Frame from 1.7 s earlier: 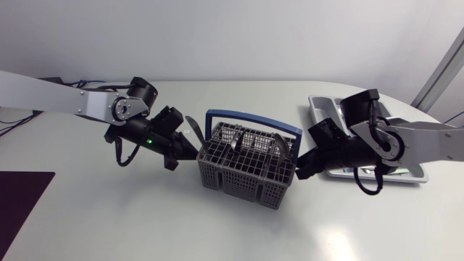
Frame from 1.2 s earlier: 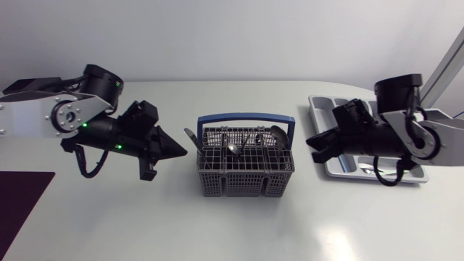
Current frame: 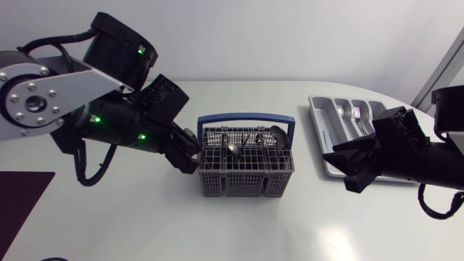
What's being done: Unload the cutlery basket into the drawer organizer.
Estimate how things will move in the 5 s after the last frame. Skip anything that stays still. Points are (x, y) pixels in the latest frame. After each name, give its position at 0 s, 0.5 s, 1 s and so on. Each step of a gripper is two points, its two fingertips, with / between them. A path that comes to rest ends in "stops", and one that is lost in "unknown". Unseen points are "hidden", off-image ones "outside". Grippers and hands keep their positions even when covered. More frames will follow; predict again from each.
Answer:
silver round-tipped table knife: (202, 154) (202, 154) (200, 153) (198, 149) (192, 140) (184, 127) (178, 113) (204, 131) (214, 136) (222, 139) (222, 142)
robot's left gripper: (189, 146)/(204, 160) (193, 142)/(207, 154) (202, 144)/(204, 146) (199, 133)/(201, 136) (189, 131)/(192, 134) (182, 122)/(185, 125) (180, 109)/(183, 113) (201, 122)/(203, 126) (217, 134)/(219, 138) (225, 135)/(227, 138) (225, 135)/(227, 138)
robot's right gripper: (321, 158)/(332, 150) (322, 161)/(333, 153) (290, 183)/(299, 170) (264, 193)/(272, 179) (232, 191)/(240, 177) (220, 186)/(228, 173) (217, 181)/(225, 168) (234, 170)/(244, 151) (230, 182)/(241, 160) (225, 180)/(232, 166) (232, 176)/(236, 168)

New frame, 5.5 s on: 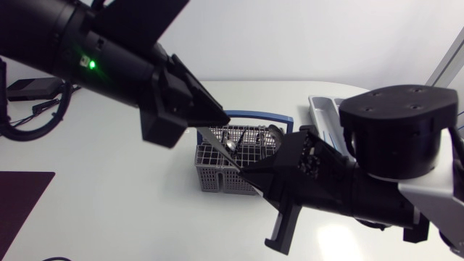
silver round-tipped table knife: (223, 149) (281, 129) (373, 109) (399, 105) (399, 106) (394, 116) (392, 127) (391, 130) hidden hidden hidden
robot's left gripper: (220, 121)/(231, 138) (173, 41)/(208, 60) (172, 60)/(207, 83) (188, 98)/(216, 129) (190, 118)/(215, 152) (189, 120)/(212, 157) (192, 122)/(215, 160) (199, 126)/(220, 170) (223, 143)/(239, 187) (227, 153)/(241, 188) (228, 144)/(243, 170)
robot's right gripper: (238, 175)/(239, 174) (289, 156)/(289, 155) (376, 132)/(377, 132) (398, 116)/(399, 116) (395, 120)/(396, 120) (391, 129)/(392, 129) (386, 134)/(392, 134) (368, 107)/(383, 104) (333, 146)/(347, 136) (295, 174)/(306, 158) (267, 185)/(276, 166)

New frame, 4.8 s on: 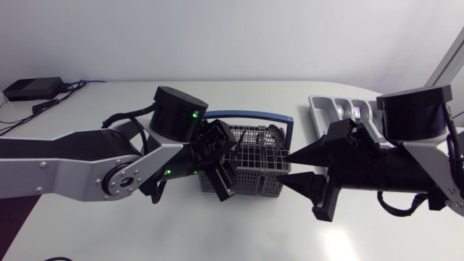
gray cutlery basket with blue handle: (244, 154) (244, 154) (244, 154) (242, 155) (240, 156) (237, 157) (233, 156) (229, 154) (227, 152) stops
silver pointed steak knife: (238, 148) (238, 148) (236, 144) (233, 140) (230, 136) (228, 137) (225, 141) (220, 143) (218, 142) (216, 139) (214, 138)
robot's left gripper: (226, 146)/(241, 174) (231, 148)/(241, 164) (237, 152)/(240, 155) (237, 145)/(239, 147) (235, 144)/(236, 146) (233, 147)/(235, 149) (231, 148)/(233, 150) (226, 147)/(228, 150) (224, 144)/(226, 146) (223, 140)/(224, 142) (221, 139)/(223, 141)
robot's right gripper: (275, 180)/(284, 161) (265, 190)/(274, 170) (256, 195)/(265, 175) (246, 197)/(255, 177) (238, 187)/(248, 169) (233, 181)/(244, 164) (236, 166)/(237, 164) (230, 162)/(230, 161) (229, 162)/(229, 162) (265, 159)/(272, 152) (265, 169)/(266, 167)

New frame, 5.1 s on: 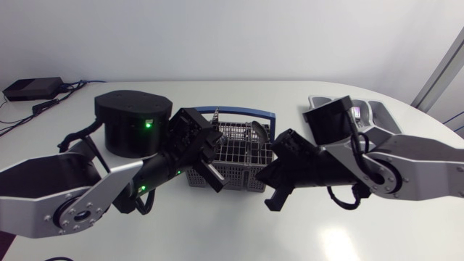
gray cutlery basket with blue handle: (229, 150) (227, 147) (228, 147) (223, 144) (220, 142) (222, 144) (222, 144) (222, 142) (224, 139) (226, 138) (228, 138)
robot's left gripper: (221, 139)/(223, 141) (219, 133)/(221, 135) (220, 132)/(222, 134) (217, 129)/(220, 131) (217, 129)/(219, 131) (224, 127)/(239, 142) (174, 117)/(198, 142) (176, 137)/(195, 158) (183, 129)/(201, 148) (184, 127)/(202, 147) (186, 125)/(204, 144)
robot's right gripper: (256, 178)/(257, 177) (252, 179)/(253, 178) (236, 165)/(236, 165) (221, 156)/(221, 156) (217, 151)/(217, 151) (221, 163)/(229, 149) (257, 145)/(272, 124) (266, 154)/(279, 140) (251, 169)/(264, 153) (256, 151)/(262, 143) (251, 152)/(252, 152)

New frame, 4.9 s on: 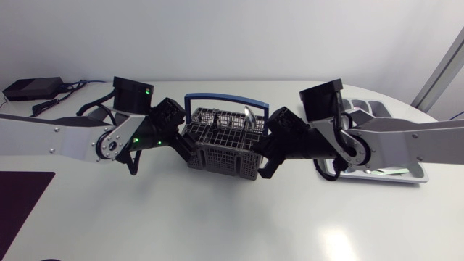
silver pointed steak knife: (215, 134) (217, 132) (217, 132) (216, 132) (216, 132) (215, 132) (216, 129) (216, 125) (216, 120) (214, 116) (214, 113)
robot's left gripper: (184, 127)/(203, 146) (189, 123)/(208, 144) (204, 129)/(221, 158) (211, 130)/(226, 153) (213, 130)/(222, 142) (217, 134)/(219, 136) (219, 128)/(220, 129) (220, 129)/(221, 131) (220, 126)/(221, 128) (218, 121)/(219, 123) (218, 119)/(219, 121)
robot's right gripper: (253, 151)/(253, 150) (253, 158)/(254, 157) (265, 167)/(276, 152) (252, 174)/(263, 156) (241, 176)/(252, 157) (236, 172)/(247, 154) (232, 169)/(243, 151) (231, 168)/(242, 150) (230, 168)/(241, 151) (231, 168)/(241, 151) (231, 154)/(235, 147)

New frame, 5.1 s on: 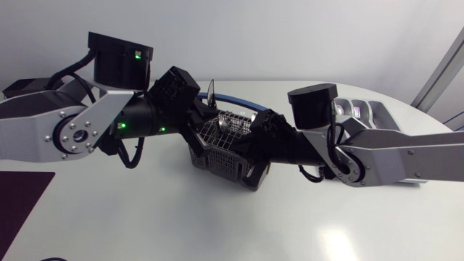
silver pointed steak knife: (214, 113) (215, 116) (215, 123) (223, 117) (222, 108) (230, 116) (240, 130) (274, 129) (324, 119) (376, 110) (394, 96)
robot's left gripper: (218, 119)/(219, 121) (218, 120)/(220, 122) (220, 124)/(222, 126) (226, 119)/(228, 121) (225, 120)/(226, 122) (238, 132)/(239, 134) (248, 148)/(249, 151) (247, 146)/(250, 153) (215, 86)/(239, 111) (205, 89)/(230, 115) (201, 101)/(222, 130)
robot's right gripper: (230, 149)/(232, 145) (225, 145)/(225, 145) (222, 143)/(222, 143) (223, 142)/(224, 141) (241, 155)/(251, 137) (250, 168)/(261, 143) (242, 165)/(248, 152) (244, 161)/(245, 158) (307, 140)/(308, 139) (374, 123)/(375, 122) (391, 109)/(392, 109)

